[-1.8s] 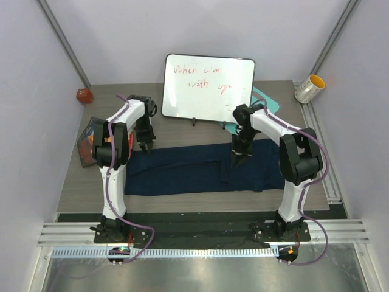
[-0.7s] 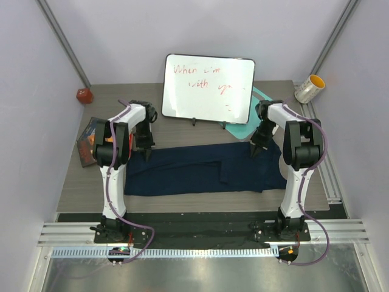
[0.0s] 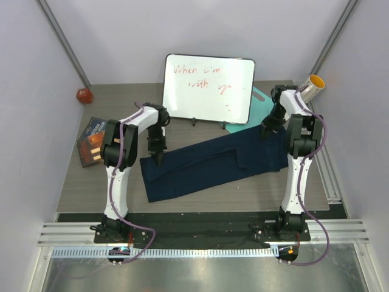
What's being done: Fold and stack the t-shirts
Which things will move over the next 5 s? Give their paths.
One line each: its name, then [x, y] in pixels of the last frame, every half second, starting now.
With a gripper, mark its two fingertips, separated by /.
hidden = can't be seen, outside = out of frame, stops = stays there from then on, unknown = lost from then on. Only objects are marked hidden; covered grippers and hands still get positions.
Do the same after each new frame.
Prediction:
navy blue t-shirt: [219, 163] [227, 161] [232, 161] [235, 162] stops
robot's left gripper: [159, 166]/[159, 166] [172, 173]/[173, 173] [181, 180]/[181, 180] [182, 177]/[186, 178] [163, 152]/[171, 151] [171, 162]/[178, 160] [172, 161]/[180, 160] [170, 170]/[178, 169] [173, 167]/[181, 165] [172, 173]/[181, 171] [171, 176]/[180, 173]
robot's right gripper: [263, 140]/[263, 140] [270, 131]/[271, 132] [274, 122]/[276, 124] [277, 104]/[280, 108] [240, 144]/[245, 148] [235, 171]/[244, 178] [225, 197]/[237, 204] [212, 205]/[224, 211] [206, 200]/[217, 206] [206, 208]/[218, 214] [209, 212]/[222, 218]

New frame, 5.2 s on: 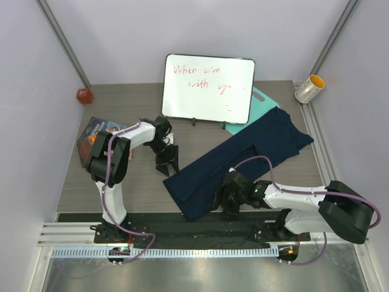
navy blue t-shirt: [237, 162] [237, 162] [237, 162] [237, 162] [238, 161] [240, 160] [242, 158] [248, 154] [254, 151] [259, 148] [262, 148]
robot's left gripper: [170, 175]/[179, 173] [170, 175]/[179, 173] [171, 176]/[179, 174] [172, 176]/[180, 174] [176, 178]/[181, 177] [178, 177]/[178, 177] [182, 172]/[183, 172] [191, 161]/[191, 161] [201, 147]/[201, 147] [220, 146]/[220, 146] [227, 143]/[227, 142]
robot's right gripper: [207, 211]/[219, 217] [204, 208]/[217, 214] [200, 207]/[212, 212] [197, 206]/[209, 211] [195, 203]/[205, 207] [202, 203]/[202, 203] [204, 198]/[204, 198] [209, 195]/[209, 195] [218, 189]/[218, 189] [226, 184]/[226, 184] [237, 177]/[237, 177]

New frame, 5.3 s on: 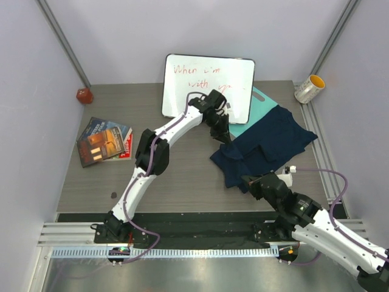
navy blue t-shirt: [264, 147] [264, 147] [264, 148] [264, 148] [264, 148] [264, 148] [264, 148] [260, 149] [246, 158] [223, 174] [223, 175]
robot's left gripper: [231, 143]/[231, 143] [233, 145]/[233, 145] [229, 144]/[234, 143] [214, 146]/[220, 144] [216, 139]/[222, 138] [223, 150]/[229, 149] [223, 160]/[227, 160] [222, 165]/[222, 165] [207, 177]/[207, 177] [183, 201]/[183, 201] [170, 207]/[170, 207]
robot's right gripper: [242, 178]/[242, 178] [248, 178]/[248, 178] [248, 175]/[252, 186] [243, 164]/[250, 177] [241, 160]/[249, 172] [244, 161]/[252, 174] [249, 166]/[257, 178] [244, 169]/[251, 177] [249, 167]/[257, 175] [244, 165]/[255, 172] [246, 165]/[254, 169]

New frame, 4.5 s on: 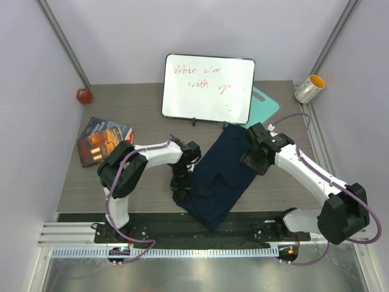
navy blue t-shirt: [222, 175] [223, 175] [223, 175] [223, 175] [222, 177] [208, 186] [197, 186] [192, 179] [189, 176] [192, 167] [190, 165]
robot's left gripper: [182, 202]/[182, 202] [169, 209]/[169, 209] [180, 188]/[182, 188] [187, 188]/[188, 189] [190, 194]/[191, 194] [178, 210]/[178, 210] [172, 212]/[173, 212] [178, 205]/[178, 205] [177, 204]/[177, 204] [184, 191]/[184, 191] [184, 186]/[185, 186]
robot's right gripper: [244, 165]/[255, 172] [246, 165]/[253, 169] [248, 149]/[257, 155] [250, 159]/[258, 163] [249, 160]/[255, 163] [231, 163]/[237, 164] [214, 159]/[220, 160] [197, 146]/[203, 147] [185, 139]/[190, 140] [184, 132]/[188, 133] [188, 129]/[194, 131]

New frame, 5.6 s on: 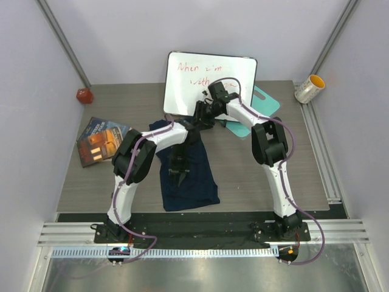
robot's left gripper: [174, 185]/[178, 186] [168, 162]/[173, 160] [174, 167]/[180, 167] [168, 169]/[174, 167] [166, 167]/[172, 165] [165, 168]/[171, 166] [164, 168]/[170, 167] [163, 164]/[168, 163] [163, 159]/[168, 158] stops
robot's right gripper: [189, 127]/[196, 130] [203, 139]/[212, 142] [213, 169]/[224, 172] [213, 186]/[224, 189] [207, 190]/[218, 193] [202, 191]/[212, 193] [205, 189]/[205, 189] [203, 180]/[203, 180] [209, 171]/[209, 171] [205, 166]/[208, 168] [206, 169]/[210, 172]

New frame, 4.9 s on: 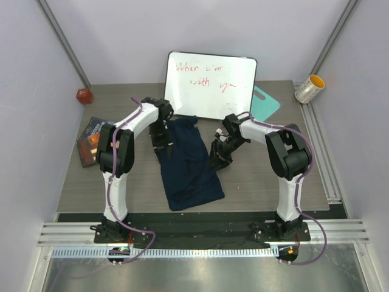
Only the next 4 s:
robot's left gripper: [164, 160]/[169, 159] [164, 160]/[169, 159] [164, 161]/[169, 159] [164, 161]/[168, 160] [164, 161]/[168, 160] [163, 161]/[168, 160] [163, 150]/[166, 149] [178, 164]/[179, 164] [175, 184]/[175, 184]
robot's right gripper: [206, 169]/[210, 172] [202, 169]/[206, 172] [199, 161]/[199, 161] [196, 161]/[196, 161] [202, 157]/[202, 157] [206, 157]/[206, 158] [207, 157]/[207, 158] [206, 155]/[208, 157] [209, 156]/[213, 161]

